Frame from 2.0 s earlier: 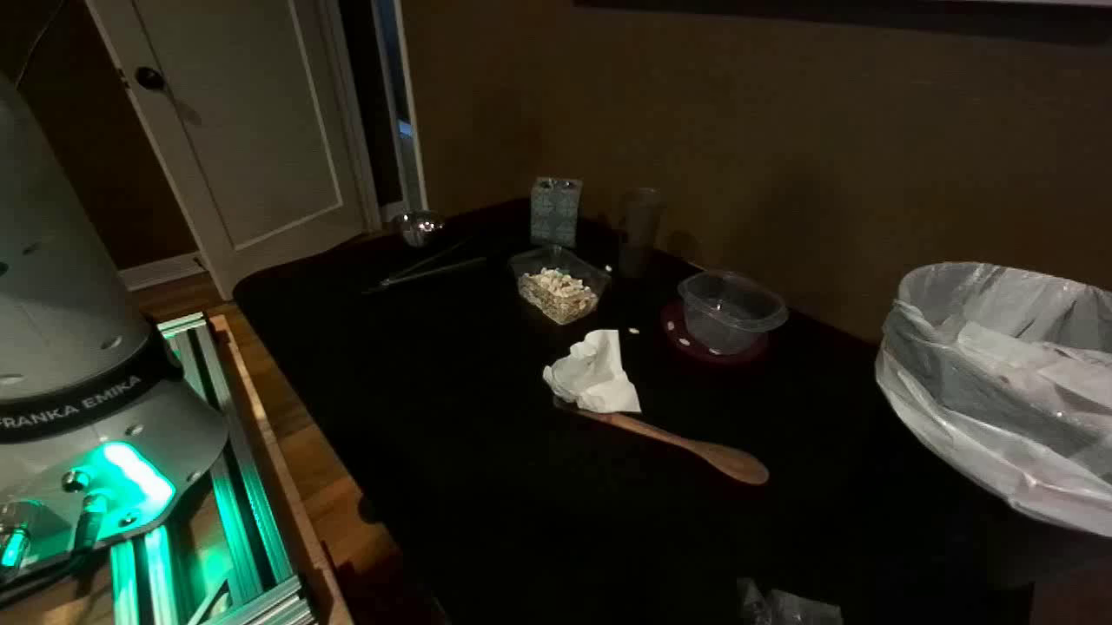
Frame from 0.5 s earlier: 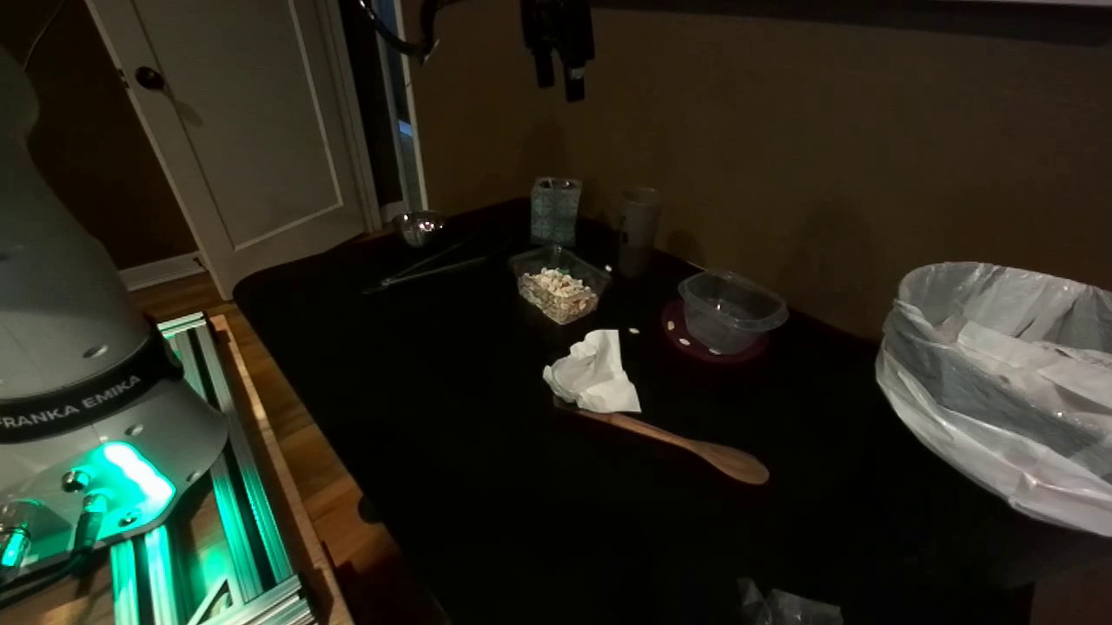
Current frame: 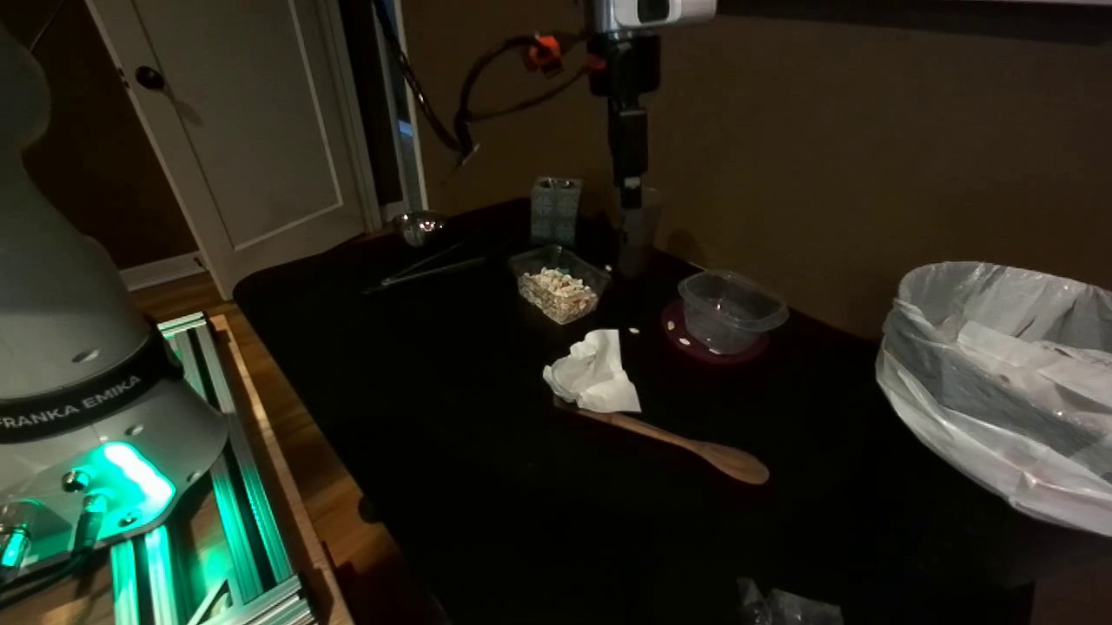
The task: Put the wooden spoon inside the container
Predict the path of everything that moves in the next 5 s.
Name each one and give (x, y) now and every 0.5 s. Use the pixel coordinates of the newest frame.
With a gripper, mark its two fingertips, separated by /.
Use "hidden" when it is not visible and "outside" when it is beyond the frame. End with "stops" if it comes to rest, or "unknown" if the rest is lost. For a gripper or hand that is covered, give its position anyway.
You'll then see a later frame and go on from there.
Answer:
gripper: (633, 206)/(623, 186) (640, 269)/(641, 247) (632, 326)/(641, 304) (624, 395)/(635, 367) (625, 394)/(635, 364) (630, 411)/(642, 371) (657, 412)/(673, 371) (667, 424)/(689, 383) (674, 451)/(692, 408) (662, 455)/(670, 431) (663, 447)/(665, 438)

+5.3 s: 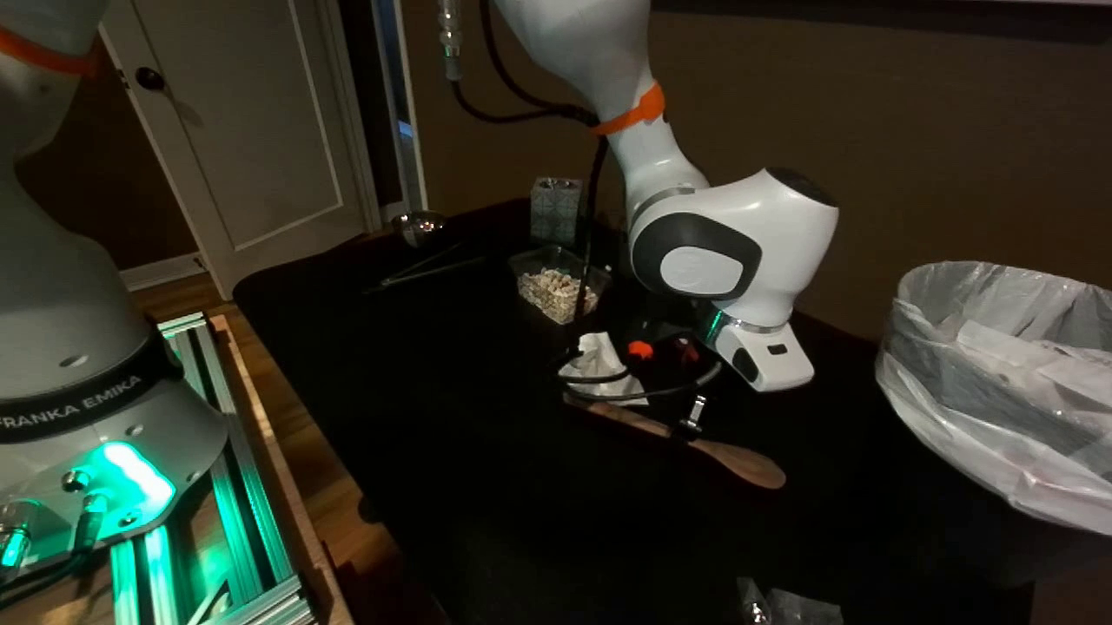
wooden spoon: (679, 436) (661, 411) (627, 396) (589, 384) (553, 369) (518, 348) (487, 328) (459, 309) (453, 288) (485, 284) (535, 280)
gripper: (676, 443)/(678, 435) (678, 426)/(678, 415) (632, 399)/(629, 388) (570, 386)/(565, 374) (592, 391)/(587, 380) (546, 361)/(541, 348) (509, 332)/(502, 319) (473, 302)/(466, 291) (465, 275)/(457, 265) (492, 271)/(484, 263) (550, 258)/(542, 254)

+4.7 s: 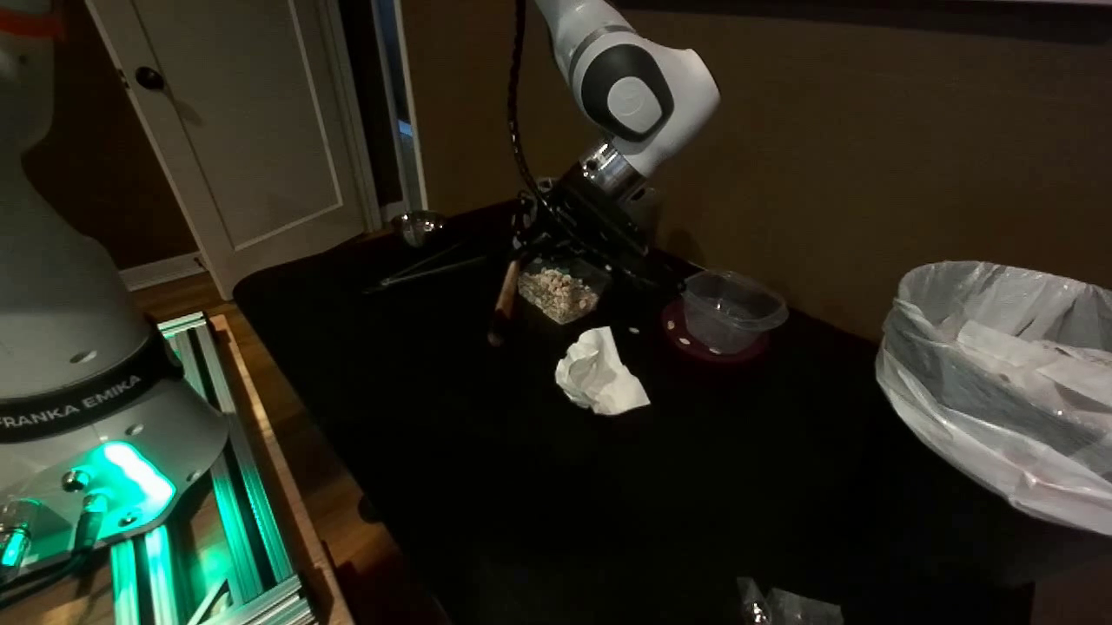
wooden spoon: (509, 283) (557, 277) (565, 271) (594, 263) (598, 269) (588, 253) (548, 253) (528, 251) (523, 258) stops
gripper: (519, 268)/(511, 262) (566, 247)/(557, 245) (566, 238)/(557, 238) (587, 243)/(578, 246) (586, 256)/(579, 260) (586, 243)/(579, 248) (540, 244)/(532, 249) stops

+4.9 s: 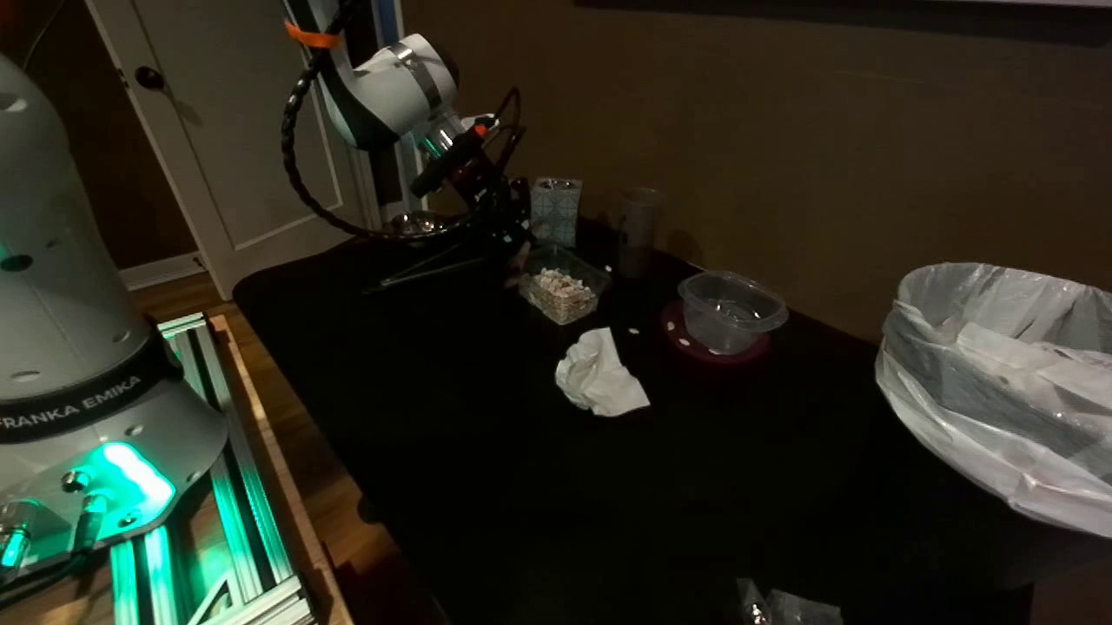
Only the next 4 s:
wooden spoon: (516, 264) (525, 259) (561, 254) (570, 249) (565, 258) (560, 268) (553, 287) stops
gripper: (535, 239)/(528, 245) (535, 242)/(528, 247) (571, 244)/(561, 247) (572, 242)/(564, 245) (569, 250)/(561, 253) (568, 261)/(559, 264) (575, 262)/(556, 270) (584, 250)/(540, 267) (587, 241)/(541, 256)

